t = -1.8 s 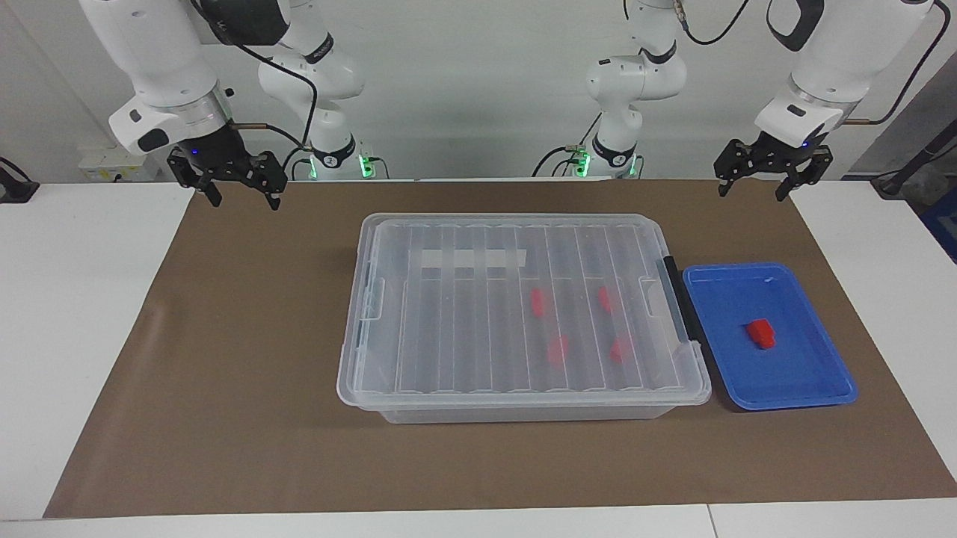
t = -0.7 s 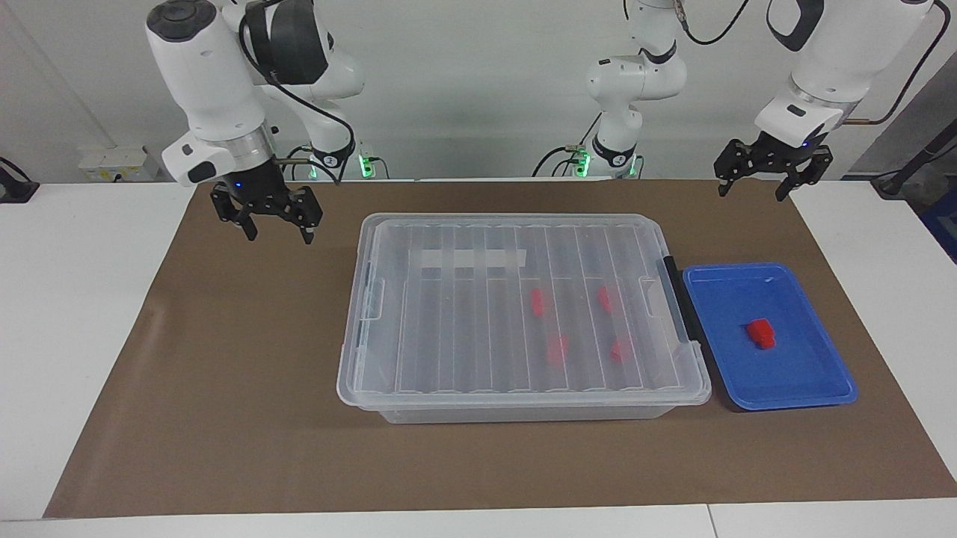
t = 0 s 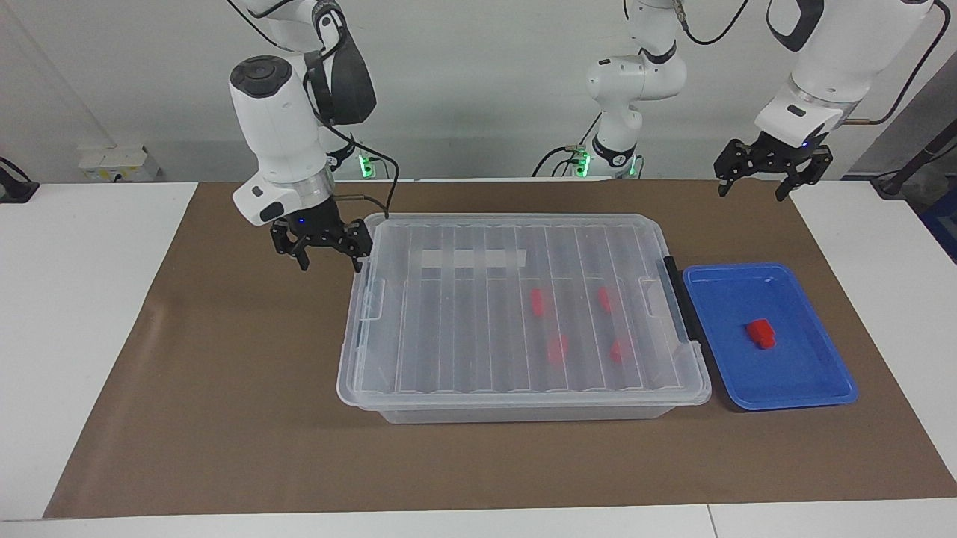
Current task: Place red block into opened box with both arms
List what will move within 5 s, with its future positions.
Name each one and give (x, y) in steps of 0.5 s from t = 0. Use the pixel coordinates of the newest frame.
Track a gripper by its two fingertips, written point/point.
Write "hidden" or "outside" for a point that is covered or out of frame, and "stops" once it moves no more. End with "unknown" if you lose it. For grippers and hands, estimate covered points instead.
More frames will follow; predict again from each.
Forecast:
clear plastic lid: (519, 308) (519, 308) (516, 308) (474, 308) (429, 308) (411, 307) (389, 306) stops
robot's left gripper: (726, 192)/(779, 196) (726, 192)/(779, 196) (726, 192)/(779, 196) (726, 192)/(779, 196) (726, 192)/(779, 196) (726, 192)/(779, 196) (726, 192)/(779, 196) (726, 192)/(779, 196) (745, 193)/(798, 194) (770, 264)/(819, 262) (760, 316)/(802, 313)
robot's right gripper: (311, 275)/(359, 277) (321, 289)/(368, 291) (308, 292)/(355, 294) (270, 298)/(319, 298) (228, 300)/(278, 296) (207, 301)/(258, 291) (189, 300)/(241, 289) (190, 283)/(243, 274) (232, 250)/(284, 249) (232, 223)/(285, 224) (218, 209)/(274, 211)

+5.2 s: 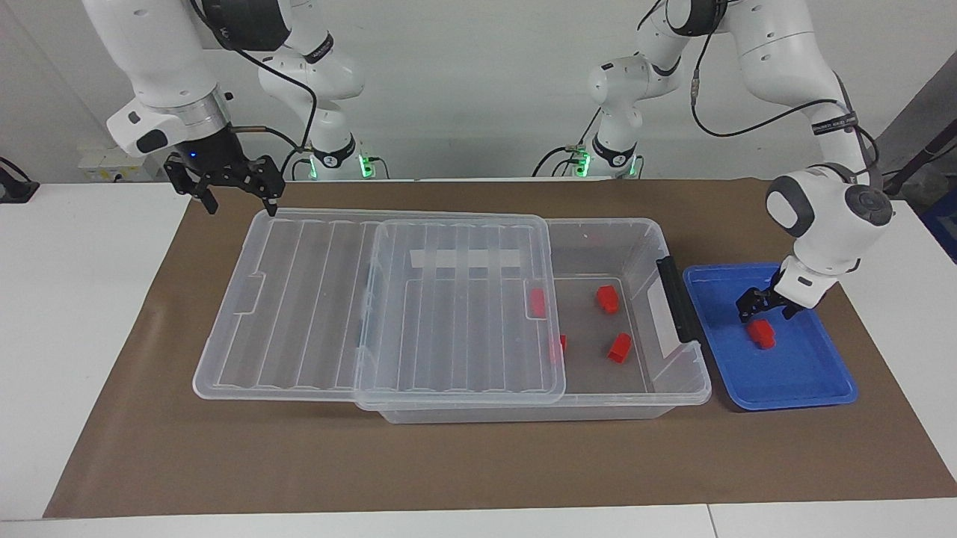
red block: (761, 333) (761, 333) (761, 333) (761, 333) (761, 333) (761, 335) (766, 320) (731, 295) (649, 277) (626, 293) (611, 311)
robot's left gripper: (747, 320)/(788, 316) (746, 325)/(784, 319) (744, 327)/(781, 322) (743, 330)/(778, 325) (746, 331)/(773, 327) (751, 332)/(766, 330) (752, 324)/(767, 323) (748, 263)/(765, 260) (637, 265)/(651, 257) (611, 296)/(623, 287) (600, 314)/(612, 307)
robot's right gripper: (216, 210)/(271, 212) (212, 210)/(267, 212) (212, 210)/(267, 213) (212, 210)/(267, 213) (212, 210)/(267, 213) (212, 210)/(267, 213) (212, 210)/(267, 213) (212, 210)/(267, 213) (211, 210)/(266, 213) (188, 217)/(241, 221) (166, 249)/(213, 252)

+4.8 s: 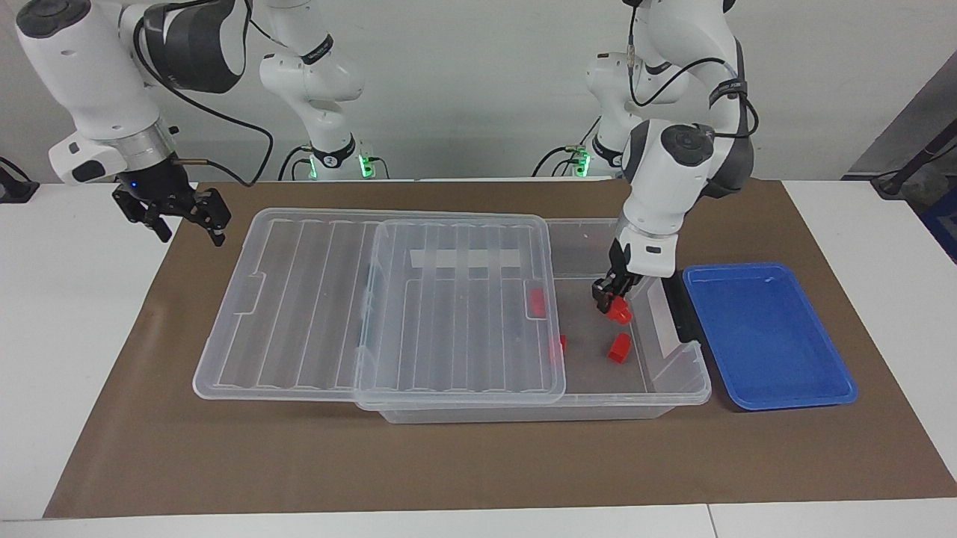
clear plastic lid: (384, 306) (384, 306) (384, 306) (384, 306) (384, 306) (384, 306) (386, 306) (407, 306) (444, 308) (477, 308) (503, 308)
red block: (618, 309) (597, 313) (579, 317) stops
robot's left gripper: (605, 310)/(616, 302) (587, 315)/(598, 309) (567, 316)/(579, 311) (567, 318)/(580, 312) (561, 321)/(592, 307) (577, 308)/(611, 290) (657, 262)/(699, 247) (776, 240)/(822, 241) (786, 247)/(814, 247) (797, 250)/(797, 250) (787, 252)/(798, 252)
robot's right gripper: (169, 238)/(219, 242) (161, 270)/(206, 274) (168, 291)/(208, 295) (169, 298)/(209, 302) (171, 299)/(211, 302) (175, 300)/(214, 303) (199, 305)/(224, 306) (240, 307)/(241, 307) (275, 307)/(276, 307) (322, 301)/(322, 301) (334, 299)/(334, 299)

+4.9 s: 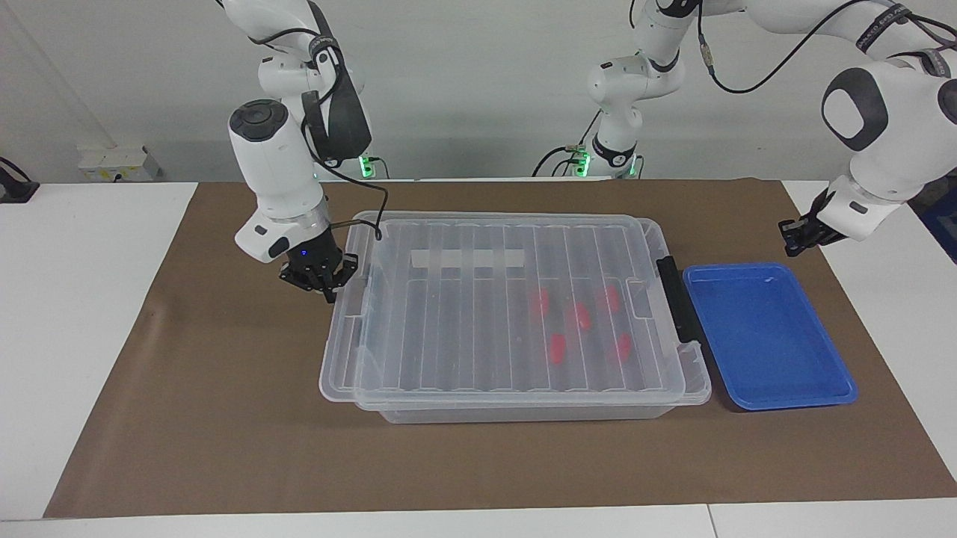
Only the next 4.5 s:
robot's left gripper: (790, 252)/(795, 252) (777, 256)/(821, 253) (776, 235)/(830, 233) (788, 182)/(845, 180) (766, 180)/(821, 180) (758, 191)/(811, 192) (756, 194)/(810, 195) (751, 200)/(804, 202) stops
robot's right gripper: (333, 299)/(333, 299) (341, 297)/(341, 297) (348, 295)/(349, 295) (336, 295)/(337, 295) (266, 268)/(306, 269) (247, 228)/(300, 231) (235, 213)/(290, 217) (235, 211)/(290, 215) (229, 207)/(283, 212) (223, 193)/(277, 199)

